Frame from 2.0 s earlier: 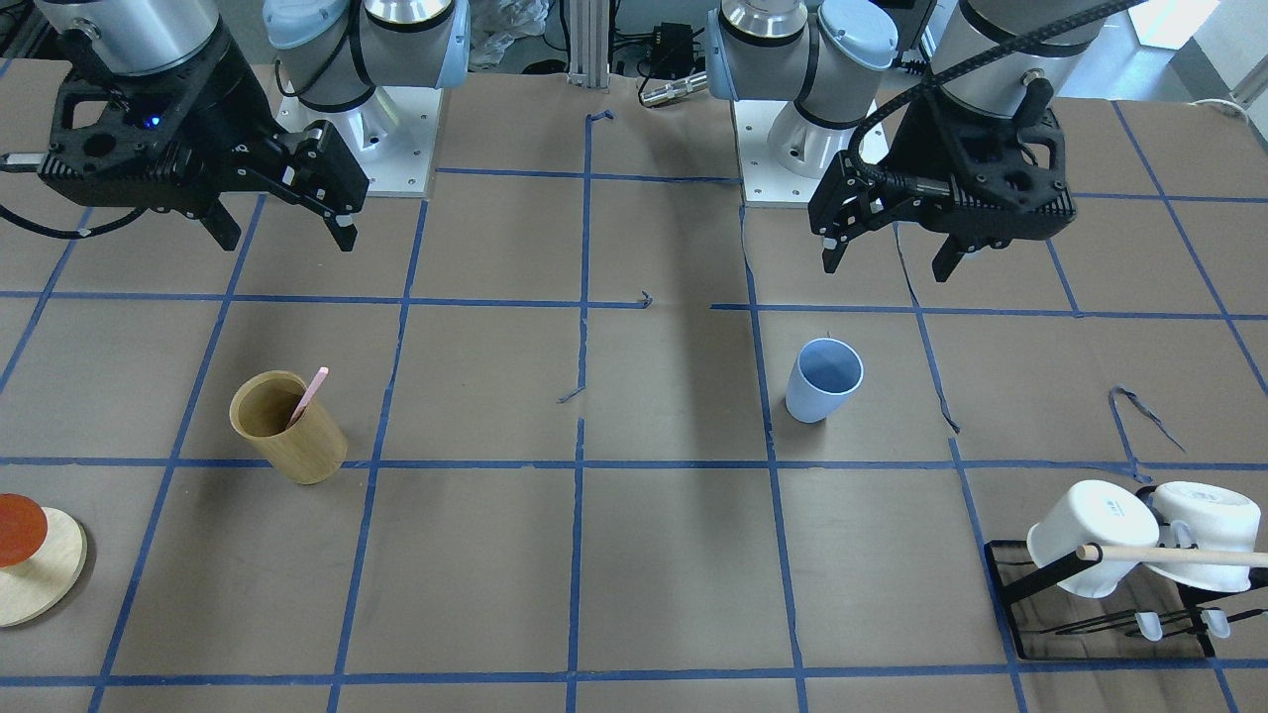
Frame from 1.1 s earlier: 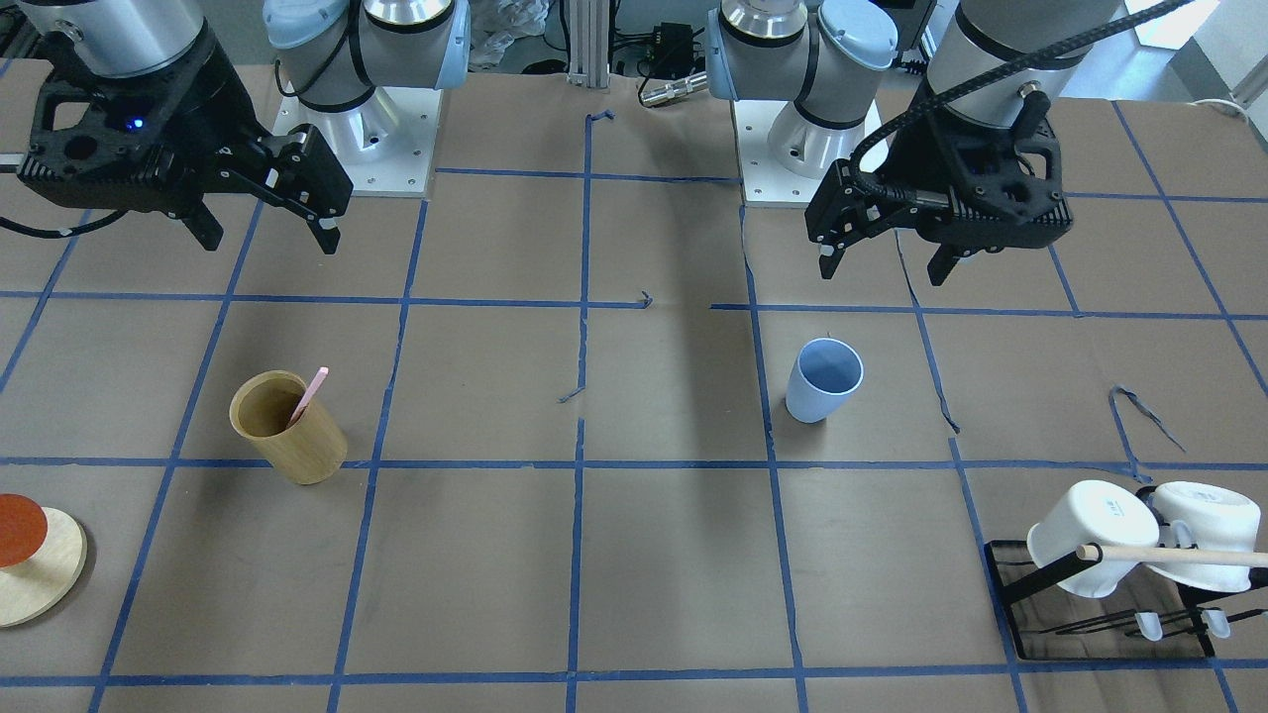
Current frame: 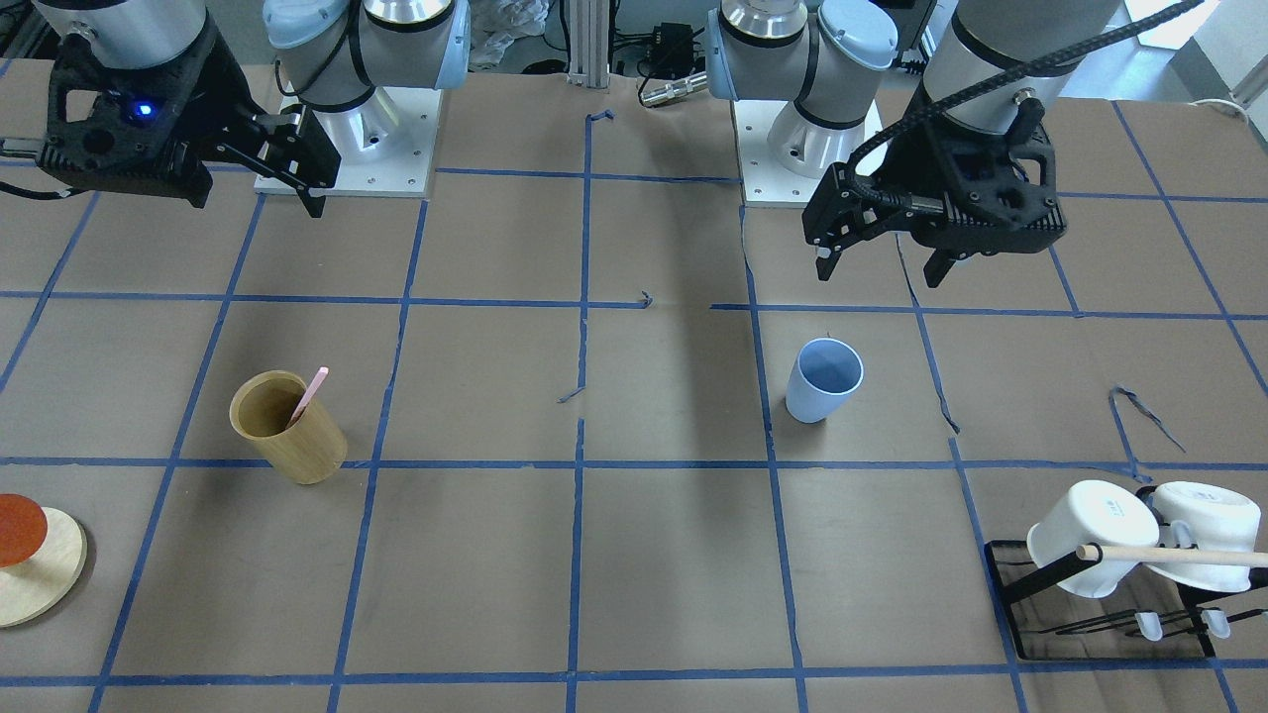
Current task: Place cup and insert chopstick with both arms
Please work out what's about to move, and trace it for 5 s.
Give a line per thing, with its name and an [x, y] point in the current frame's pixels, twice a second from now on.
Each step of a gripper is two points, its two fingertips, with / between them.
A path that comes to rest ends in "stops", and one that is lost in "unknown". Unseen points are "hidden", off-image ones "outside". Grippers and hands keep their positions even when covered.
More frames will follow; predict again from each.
light blue cup: [824, 378] [824, 378] [824, 378] [824, 378] [824, 378] [822, 378] [808, 379] [795, 380] [659, 377] [596, 383] [571, 389]
pink chopstick: [299, 410] [299, 410] [299, 410] [299, 410] [299, 410] [299, 410] [300, 409] [301, 408] [299, 413] [300, 376] [314, 338]
tan bamboo holder: [289, 426] [289, 426] [289, 426] [289, 426] [289, 426] [289, 426] [289, 429] [289, 432] [294, 460] stops
robot's left gripper: [924, 279]/[826, 274] [917, 294]/[824, 288] [928, 344]/[851, 336] [911, 350]/[843, 344] [903, 368]/[839, 363] [887, 372]/[832, 368] [860, 372]/[849, 372] [829, 378]/[826, 378] [694, 365]/[690, 366] [601, 372]/[597, 373] [607, 377]/[603, 378]
robot's right gripper: [317, 212]/[210, 202] [316, 215]/[213, 197] [296, 276]/[203, 239] [302, 364]/[230, 311] [305, 411]/[257, 346] [327, 406]/[292, 342] [341, 401]/[314, 347] [340, 386]/[328, 362] [333, 372]/[329, 366] [334, 332]/[331, 326] [337, 284]/[334, 277]

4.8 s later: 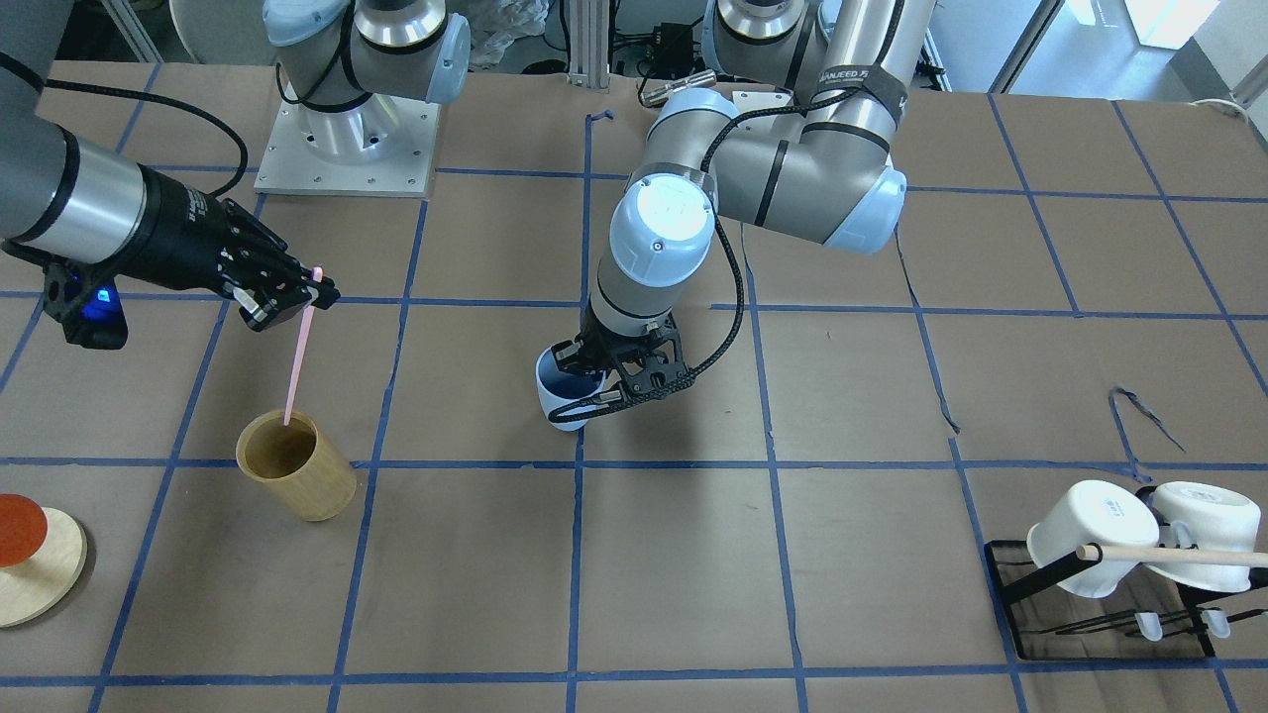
pink chopstick: [301, 349] [332, 323] [363, 297] [384, 283] [422, 276] [492, 284] [563, 291] [601, 305] [606, 325] [611, 344] [612, 351]
robot's left gripper: [599, 374]/[595, 375] [611, 379]/[607, 380] [613, 379]/[607, 380] [644, 371]/[591, 385] [736, 370]/[658, 376] [879, 317]/[786, 308] [902, 299]/[806, 287] [901, 301]/[806, 288] [901, 309]/[805, 297] stops
robot's right gripper: [333, 302]/[330, 295] [362, 260]/[359, 254] [401, 233]/[397, 227] [411, 219]/[407, 213] [443, 205]/[439, 200] [545, 188]/[541, 182] [622, 225]/[617, 219] [626, 251]/[623, 245] [625, 267]/[610, 246] [609, 294]/[564, 237] [510, 312]/[438, 276]

